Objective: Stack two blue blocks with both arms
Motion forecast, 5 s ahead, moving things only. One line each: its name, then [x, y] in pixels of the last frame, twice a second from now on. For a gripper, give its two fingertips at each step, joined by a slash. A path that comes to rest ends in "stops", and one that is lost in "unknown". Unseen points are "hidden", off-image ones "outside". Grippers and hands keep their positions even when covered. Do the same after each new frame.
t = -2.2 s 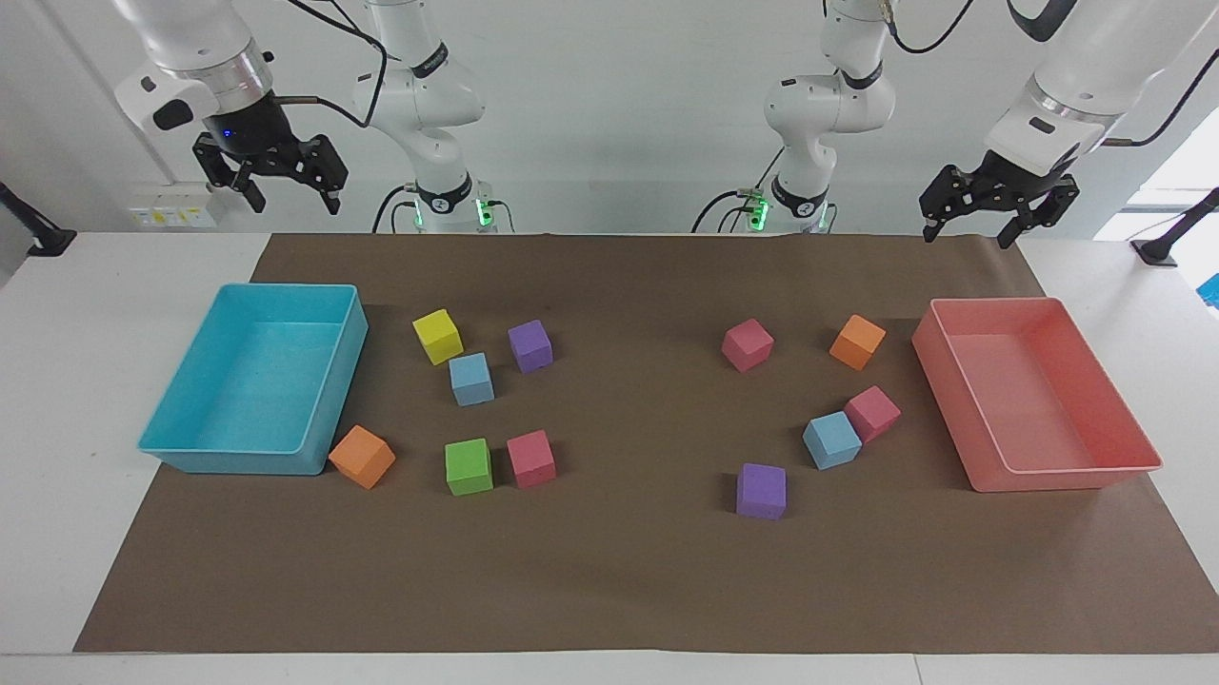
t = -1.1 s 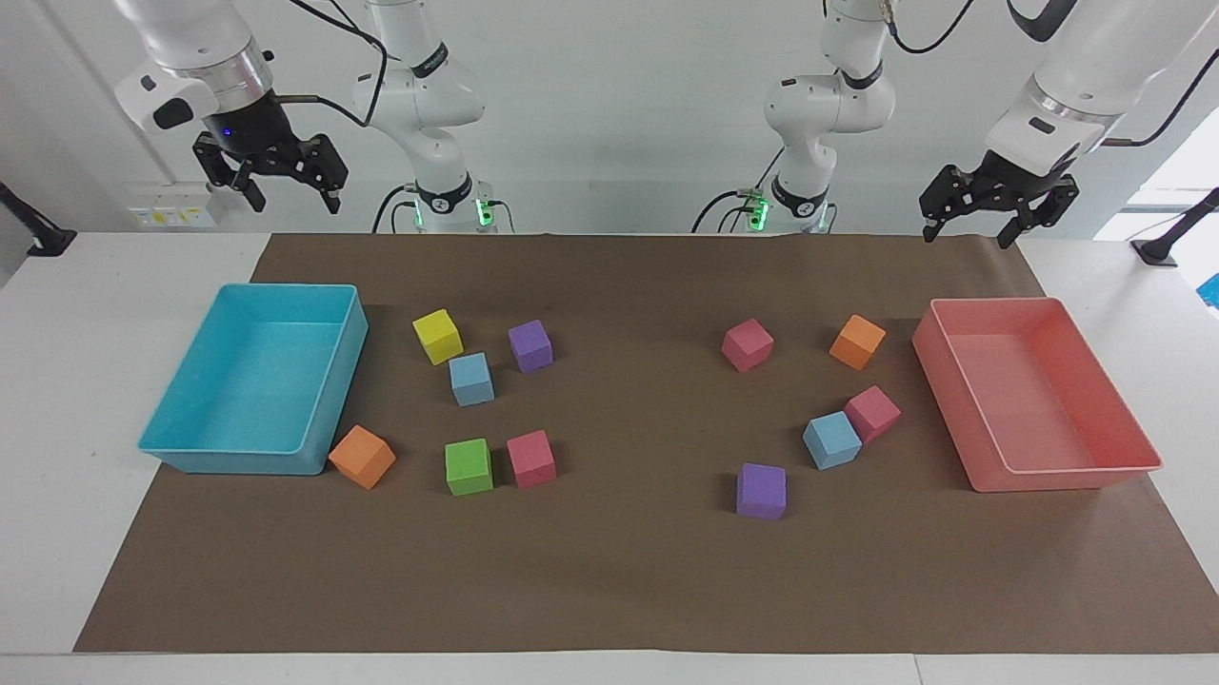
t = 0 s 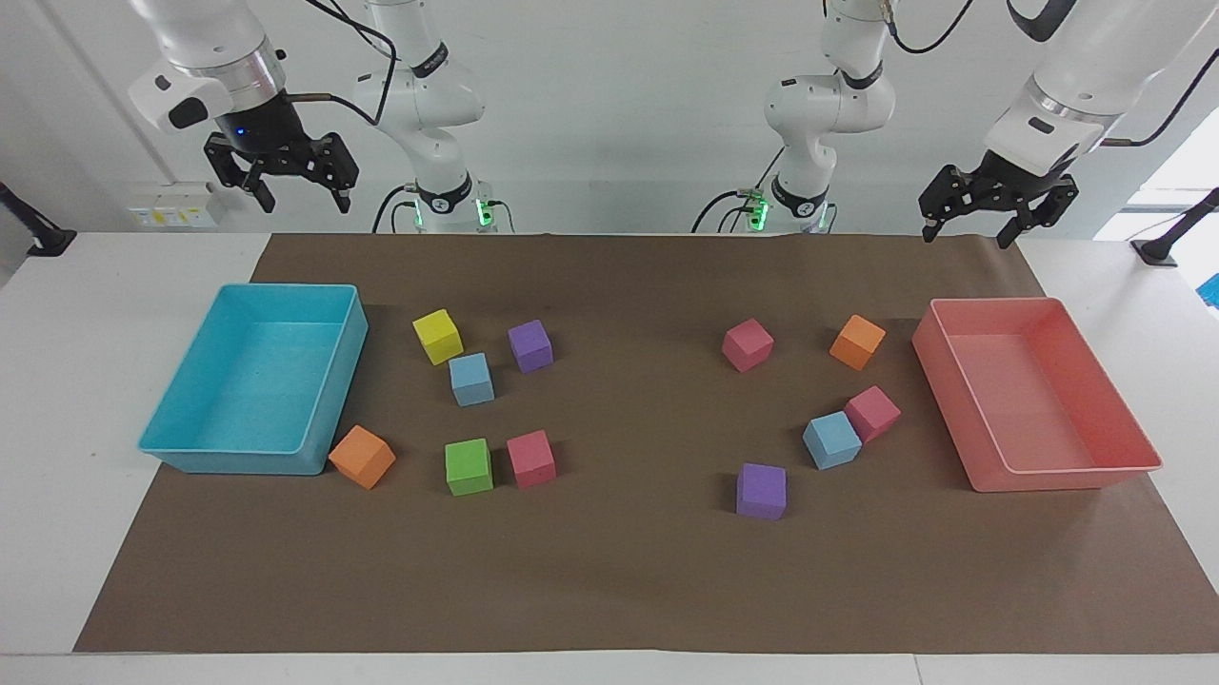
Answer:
robot's right gripper: [272, 207]/[342, 208] [323, 230]/[393, 229] [384, 305]/[450, 301] [422, 355]/[479, 350] [451, 380]/[503, 370] [444, 385]/[495, 373] [442, 386]/[493, 374] [438, 386]/[490, 374] [442, 384]/[492, 372] [445, 386]/[492, 375] [453, 389]/[485, 381]

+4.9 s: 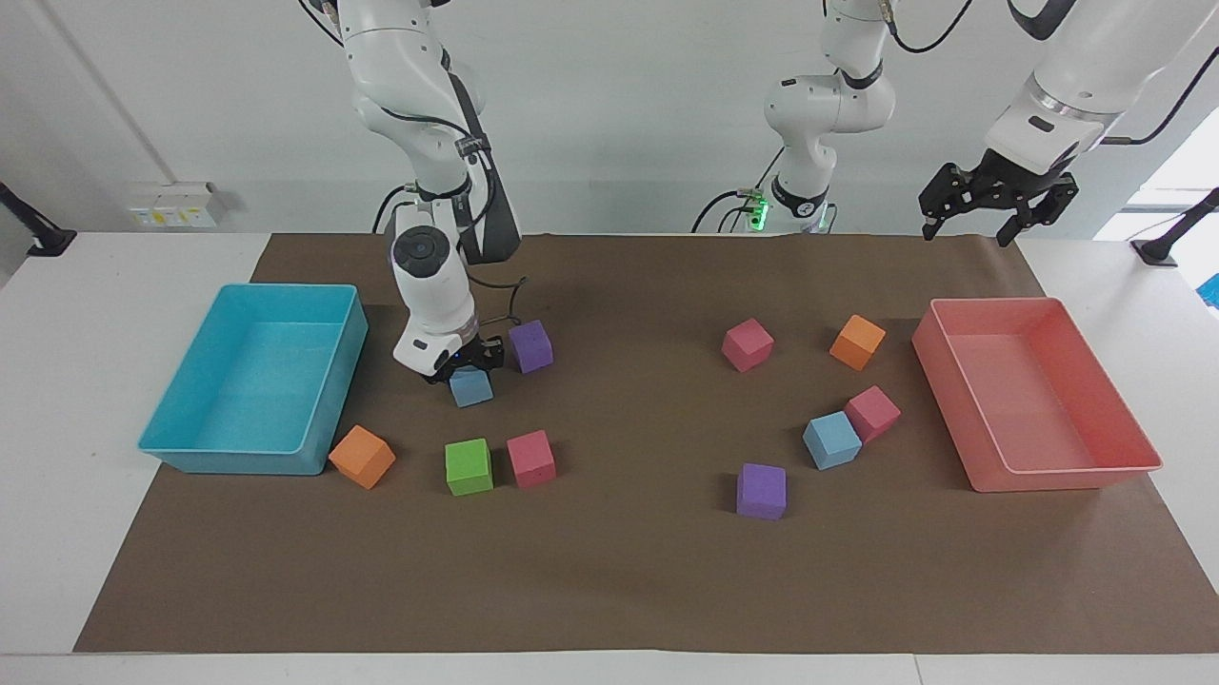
blue block: [470, 382] [468, 374] [514, 357] [591, 366] [632, 395] stops
robot's left gripper: [933, 235]/[1002, 240] [933, 235]/[1002, 240] [933, 235]/[1002, 240] [933, 235]/[1002, 240] [933, 235]/[1002, 240] [933, 235]/[1002, 240] [933, 235]/[1002, 240] [933, 235]/[1003, 240] [933, 235]/[1003, 240] [934, 236]/[1004, 241] [921, 260]/[991, 265]
robot's right gripper: [453, 388]/[485, 380] [446, 376]/[480, 370] [493, 356]/[527, 352] [581, 366]/[615, 366] [617, 395]/[650, 397] [628, 401]/[660, 402] [627, 402]/[658, 400] [624, 401]/[655, 399] [615, 397]/[666, 394] [587, 378]/[644, 377] [545, 353]/[599, 345]

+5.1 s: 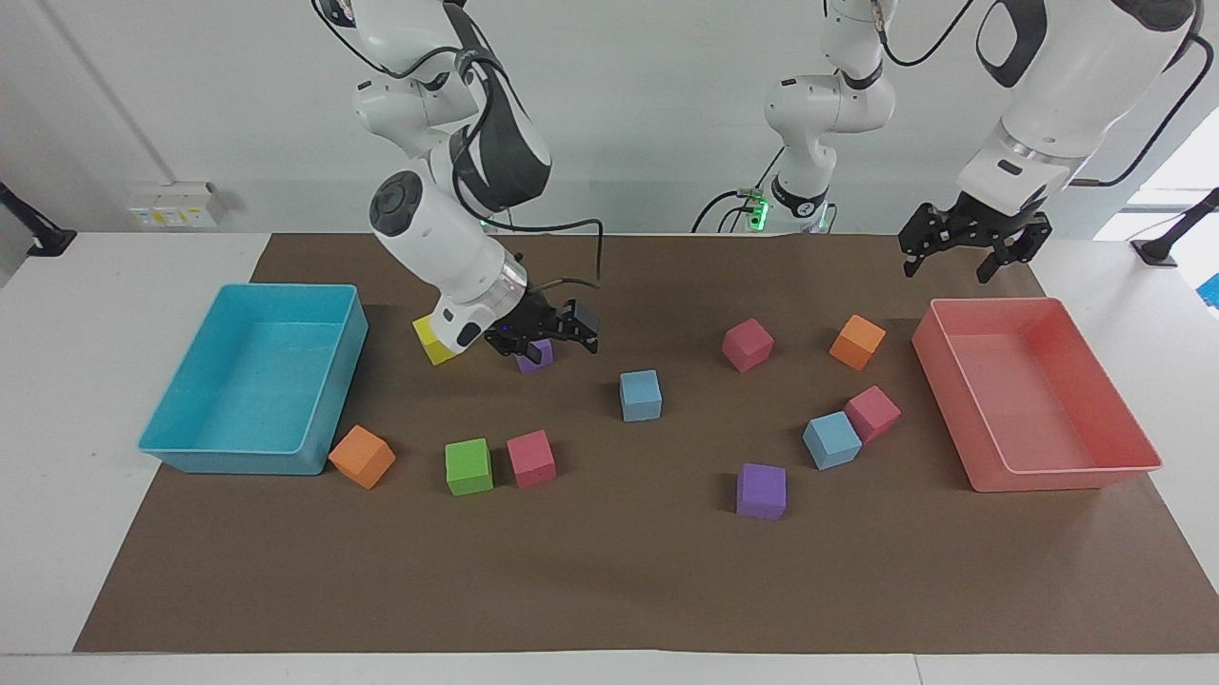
blue block: [832, 440] [832, 440] [832, 440] [832, 440] [832, 440] [832, 440] [831, 441] [827, 445] [839, 431] [790, 402] [716, 383]
robot's left gripper: [914, 273]/[982, 277] [879, 330]/[942, 329] [840, 405]/[894, 396] [827, 429]/[880, 418] [817, 439]/[869, 428] [807, 442]/[858, 432] [790, 441]/[840, 432] [802, 443]/[833, 438] [818, 430]/[850, 424] [766, 397]/[800, 395] [687, 376]/[721, 378]
robot's right gripper: [541, 359]/[592, 349] [557, 382]/[591, 365] [591, 399]/[596, 396] [603, 402]/[604, 401] stops

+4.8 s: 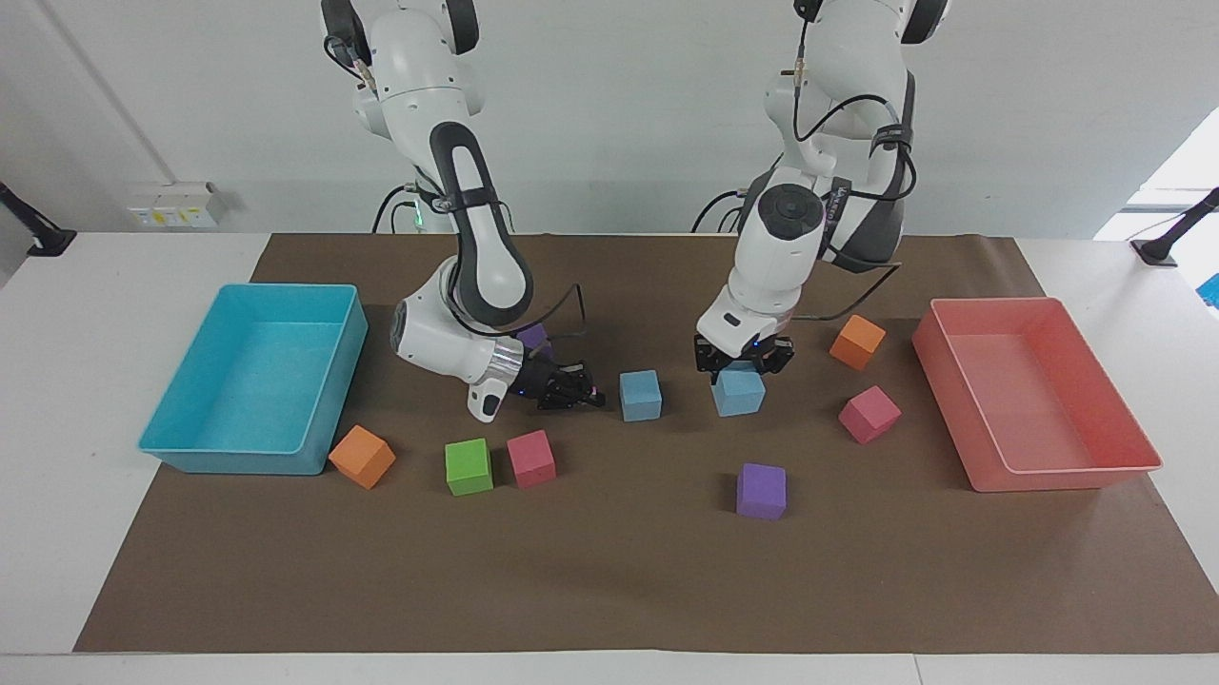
blue block: [737, 388] [682, 375] [658, 375] [647, 376] stops
robot's left gripper: [715, 384]/[749, 384] [661, 368]/[694, 370] [631, 370]/[663, 370] [626, 370]/[658, 370] stops

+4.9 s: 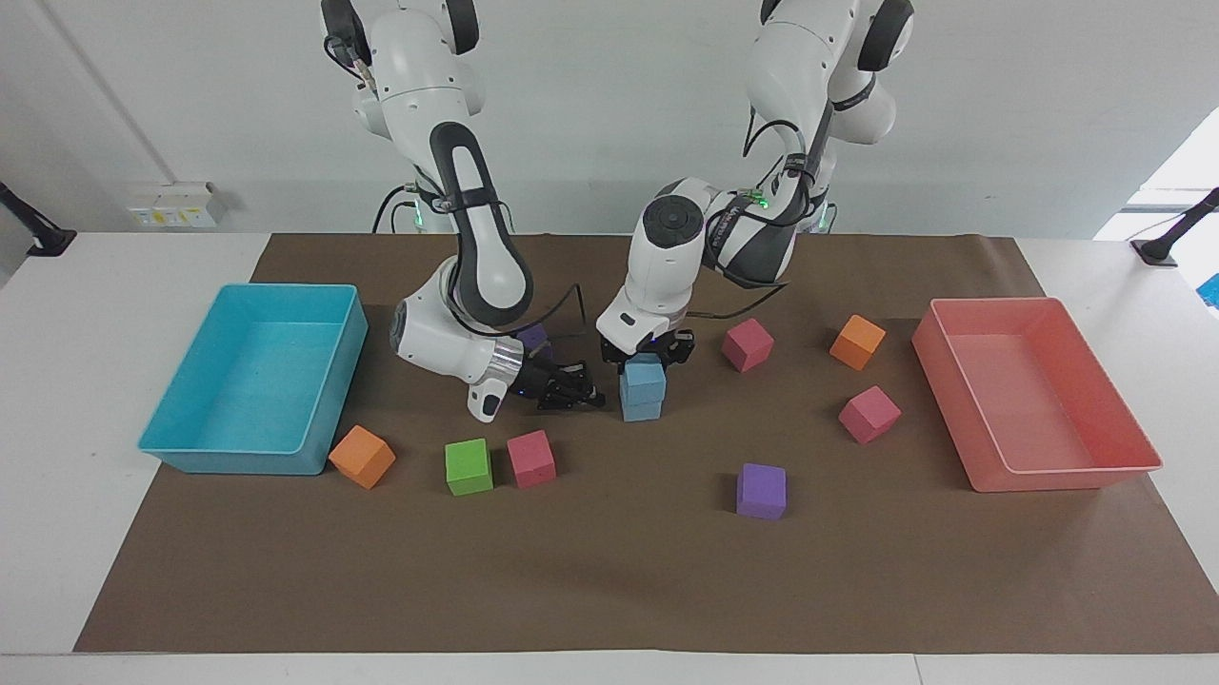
robot's left gripper: [621, 373]/[660, 374] [617, 374]/[659, 375] [620, 375]/[652, 376] [620, 374]/[652, 375] [615, 371]/[655, 372] [613, 366]/[666, 367] [662, 338]/[718, 338] [776, 308]/[837, 312] [872, 272]/[940, 276] [900, 263]/[968, 266] [890, 250]/[957, 253]
robot's right gripper: [602, 403]/[602, 403] [602, 403]/[602, 403] [601, 401]/[601, 401] [598, 403]/[599, 403] [603, 402]/[603, 402] [603, 402]/[603, 402] [592, 404]/[593, 404] [509, 399]/[540, 383] [387, 391]/[446, 370] [305, 367]/[370, 357] [243, 312]/[311, 309]

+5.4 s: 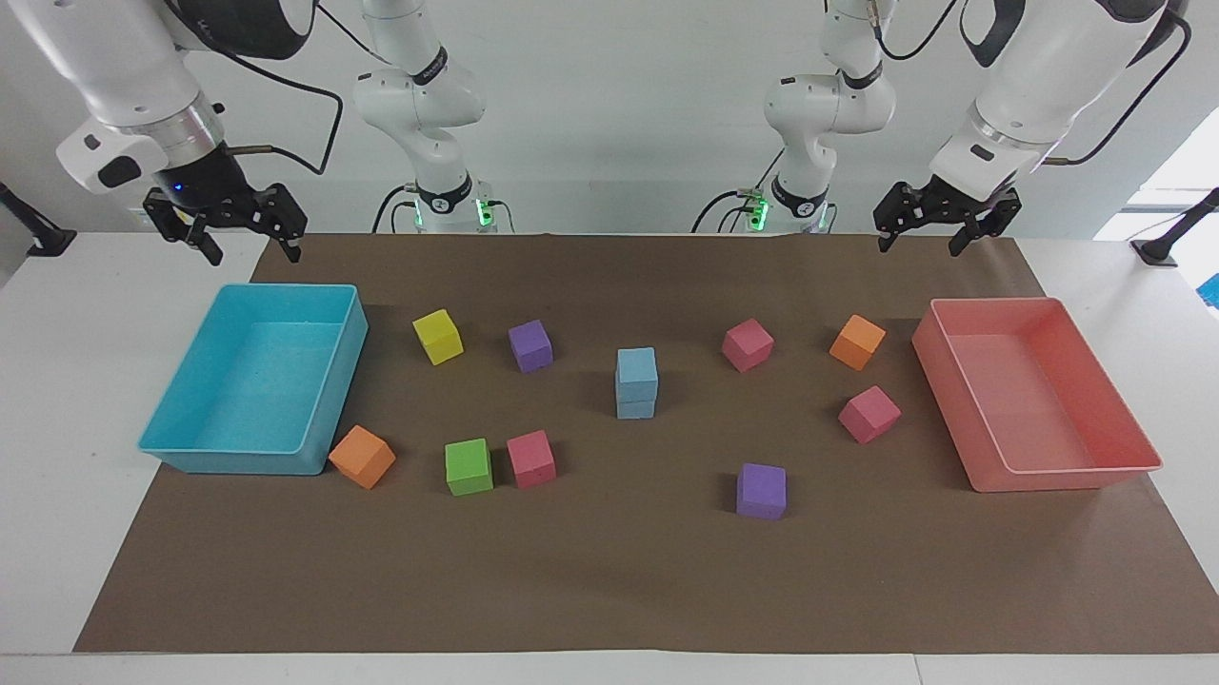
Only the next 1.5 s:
robot's right gripper: [220, 260]/[293, 258] [229, 232]/[300, 231] [240, 222]/[310, 223] [247, 222]/[317, 222]

